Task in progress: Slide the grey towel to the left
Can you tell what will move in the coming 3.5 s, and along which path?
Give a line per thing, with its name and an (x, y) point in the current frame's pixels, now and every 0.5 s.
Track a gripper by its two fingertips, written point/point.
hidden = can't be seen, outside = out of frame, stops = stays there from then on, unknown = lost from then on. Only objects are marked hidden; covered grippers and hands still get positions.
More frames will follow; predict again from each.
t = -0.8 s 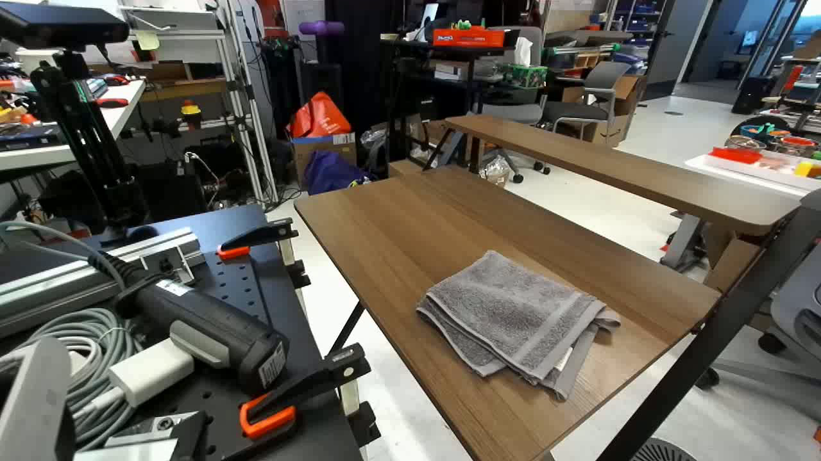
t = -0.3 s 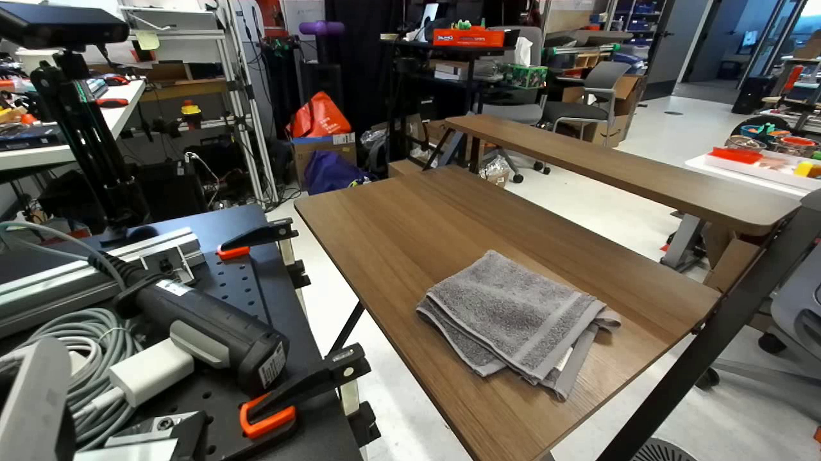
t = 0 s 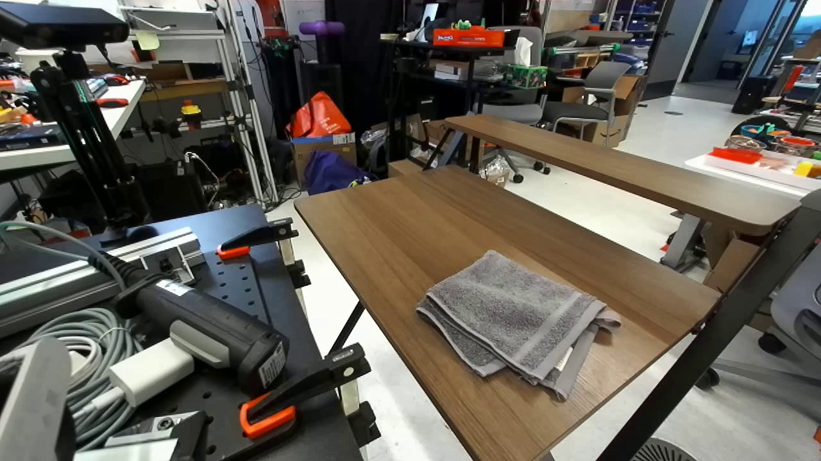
grey folded towel: (516, 320) (516, 320) (516, 320) (516, 320) (516, 320) (510, 292) (502, 247) (502, 234)
gripper: outside (510, 149)/(489, 111) (532, 263)/(513, 217) (530, 309)/(512, 263) (516, 339)/(501, 291) (512, 311)/(496, 271) (505, 266)/(490, 236) (505, 247)/(492, 220)

